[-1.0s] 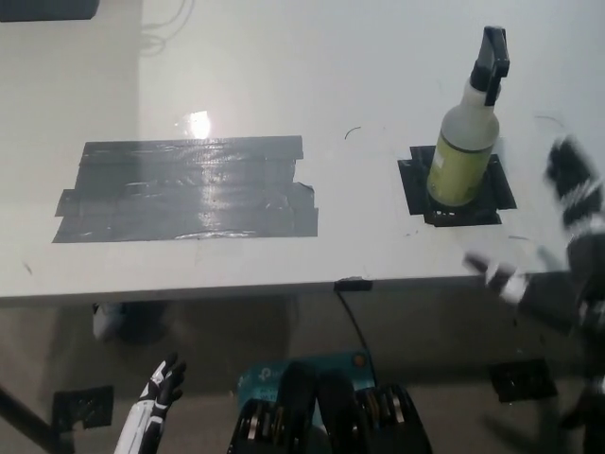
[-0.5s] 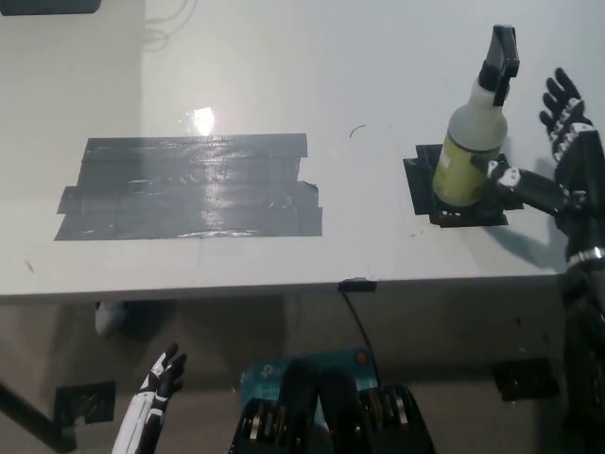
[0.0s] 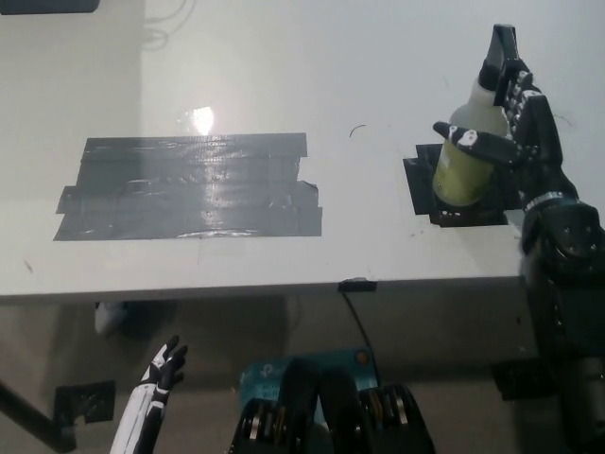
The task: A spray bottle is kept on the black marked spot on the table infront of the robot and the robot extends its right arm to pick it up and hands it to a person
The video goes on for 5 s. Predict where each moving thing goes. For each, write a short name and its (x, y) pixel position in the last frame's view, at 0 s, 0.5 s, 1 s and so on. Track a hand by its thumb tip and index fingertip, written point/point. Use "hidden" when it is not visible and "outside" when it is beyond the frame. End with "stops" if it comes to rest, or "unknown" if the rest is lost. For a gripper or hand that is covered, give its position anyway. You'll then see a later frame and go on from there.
spray bottle with yellow-green label: (473, 131) (473, 131) (476, 128) (473, 114) (440, 92) (348, 125) (337, 149) (327, 52) hidden hidden hidden
left robot hand: (181, 376)/(177, 337) (181, 367)/(176, 330) (180, 364)/(175, 326) (179, 359)/(175, 323) (178, 357)/(173, 322) (180, 350)/(175, 315) (189, 346)/(178, 313) (194, 345)/(179, 311) (187, 342)/(179, 311) (183, 338)/(180, 313) (184, 337)/(181, 315)
right robot hand: (435, 126)/(516, 61) (427, 145)/(502, 91) (434, 143)/(489, 104) (434, 124)/(475, 108) (399, 99)/(442, 84) (317, 124)/(353, 113) (308, 146)/(342, 134) (324, 111)/(355, 90) (397, 108)/(433, 44) (447, 265)/(494, 168) (447, 360)/(490, 279)

